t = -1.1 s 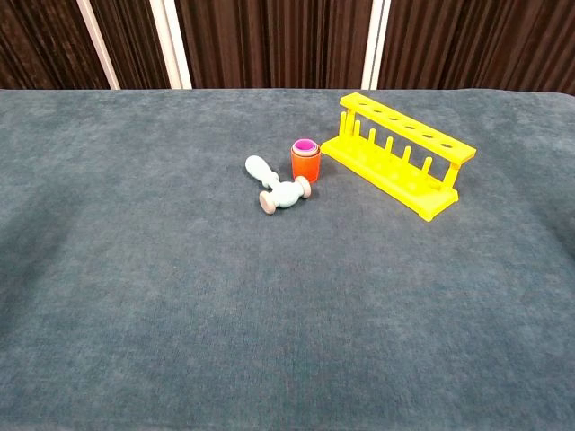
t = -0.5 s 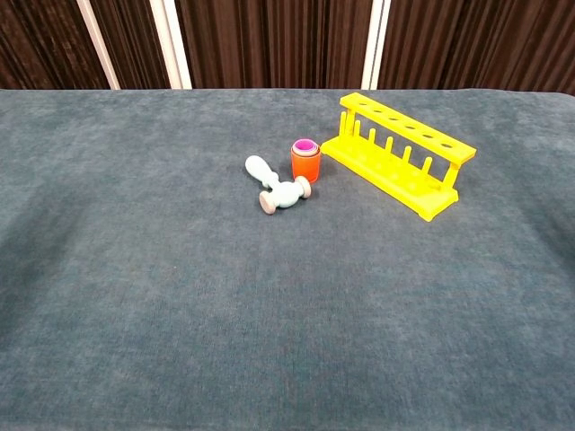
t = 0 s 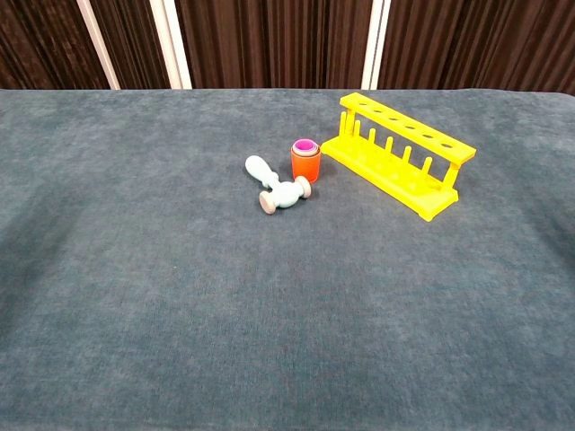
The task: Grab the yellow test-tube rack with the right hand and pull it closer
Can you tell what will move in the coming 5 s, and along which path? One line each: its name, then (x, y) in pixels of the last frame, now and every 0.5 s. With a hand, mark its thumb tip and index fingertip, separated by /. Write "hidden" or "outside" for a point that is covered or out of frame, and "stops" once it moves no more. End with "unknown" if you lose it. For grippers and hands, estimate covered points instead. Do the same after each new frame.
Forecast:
yellow test-tube rack: (398, 156) (398, 156) (398, 156) (398, 156) (398, 156) (398, 157) (395, 157) (402, 140) (446, 87) (524, 28) (573, 2)
right robot hand: outside outside (545, 169)/(517, 75) (463, 168)/(445, 87) (420, 163)/(413, 94) (408, 167)/(408, 111) (400, 175)/(401, 134) (408, 157)/(410, 129) (459, 108)/(460, 81) (508, 71)/(505, 41) outside

